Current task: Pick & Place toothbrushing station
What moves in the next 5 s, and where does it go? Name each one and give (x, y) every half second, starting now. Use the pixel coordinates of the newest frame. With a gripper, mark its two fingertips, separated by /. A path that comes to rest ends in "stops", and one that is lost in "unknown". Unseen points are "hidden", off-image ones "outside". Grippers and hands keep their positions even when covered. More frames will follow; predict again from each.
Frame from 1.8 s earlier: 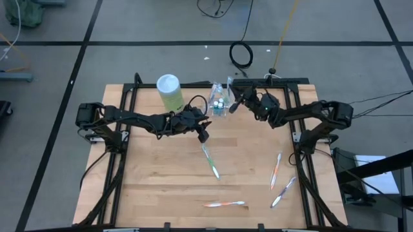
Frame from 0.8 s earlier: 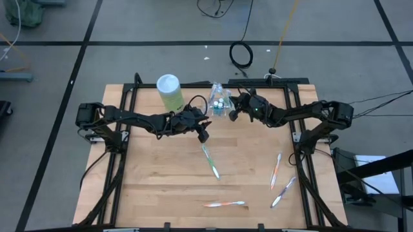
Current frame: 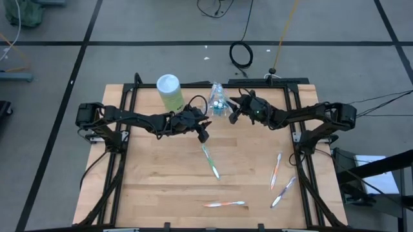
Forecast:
robot's left gripper: (209, 118)/(211, 122) (210, 120)/(212, 124) (211, 122)/(213, 127) (211, 122)/(213, 127) (211, 123)/(213, 127) (210, 145)/(209, 150) (209, 151)/(208, 156) (203, 145)/(203, 150) (203, 146)/(203, 150) (209, 149)/(208, 154) (211, 144)/(210, 148)
robot's right gripper: (227, 102)/(229, 98) (223, 115)/(225, 111) stops

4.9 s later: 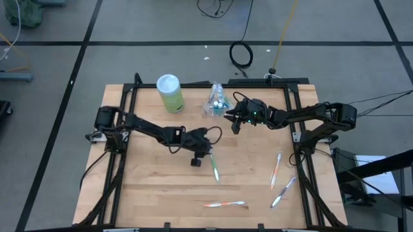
green and white toothbrush: (214, 164) (214, 164) (214, 165) (214, 166) (214, 166) (214, 167) (218, 165) (223, 154) (224, 142) (225, 130) (222, 127)
robot's left gripper: (212, 148)/(211, 153) (210, 146)/(210, 151) (208, 145)/(207, 149) (208, 145)/(208, 150) (211, 146)/(209, 155) (212, 147)/(210, 155) (212, 151)/(209, 158) (213, 150)/(212, 152) (212, 136)/(211, 139) (214, 129)/(213, 131) (217, 125)/(217, 128)
robot's right gripper: (224, 116)/(226, 113) (224, 116)/(226, 113) (224, 116)/(226, 113) (224, 116)/(226, 113) (224, 116)/(226, 113) (224, 116)/(226, 113) (224, 116)/(226, 113) (223, 116)/(225, 113) (219, 126)/(220, 123) stops

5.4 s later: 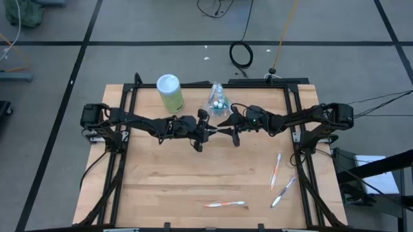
robot's left gripper: (217, 128)/(217, 131) (219, 127)/(219, 130) (219, 128)/(219, 130) (219, 128)/(219, 130) (222, 131)/(221, 134) (220, 129)/(219, 132) (219, 125)/(219, 128) (223, 123)/(223, 126) stops

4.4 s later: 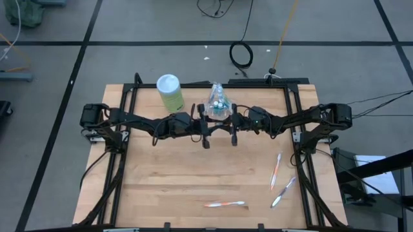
robot's left gripper: (223, 122)/(223, 125) (222, 122)/(223, 125) (222, 119)/(223, 128) (211, 109)/(215, 118) (199, 115)/(201, 125) (218, 124)/(219, 133) (219, 120)/(221, 129) (221, 120)/(223, 128) (222, 121)/(223, 127) (222, 122)/(223, 128) (222, 125)/(223, 136)

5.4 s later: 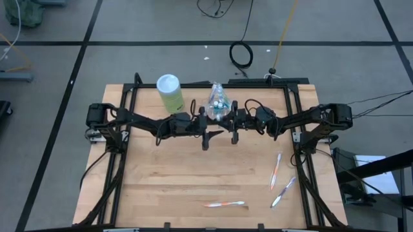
green and white toothbrush: (218, 121) (218, 121) (214, 116) (209, 109) (206, 104) (206, 99) stops
robot's left gripper: (222, 124)/(223, 131) (222, 125)/(222, 126) (221, 122)/(221, 122) (212, 113)/(212, 114) (204, 100)/(205, 101) (208, 100)/(209, 101) (208, 98)/(209, 99) (206, 99)/(207, 100) (207, 102)/(208, 103) (204, 103)/(207, 106) (207, 95)/(210, 100)
robot's right gripper: (214, 121)/(215, 119) (214, 122)/(214, 120) (214, 125)/(214, 119) (216, 121)/(217, 115) (217, 120)/(218, 114) (219, 121)/(220, 116) (226, 121)/(228, 117) (229, 124)/(232, 120) stops

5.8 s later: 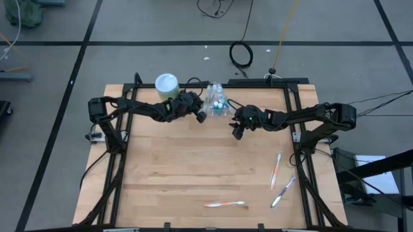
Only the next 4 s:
robot's left gripper: (203, 102)/(204, 102) (206, 103)/(207, 104) (207, 110)/(208, 113) (208, 119)/(210, 122) (208, 118)/(210, 121) (208, 116)/(210, 119) stops
robot's right gripper: (229, 124)/(231, 120) (227, 123)/(230, 119) (218, 129)/(219, 124) (218, 158)/(216, 151) (260, 172)/(264, 168) (275, 170)/(282, 169) (275, 163)/(281, 162) (277, 161)/(281, 160) (264, 153)/(264, 153)

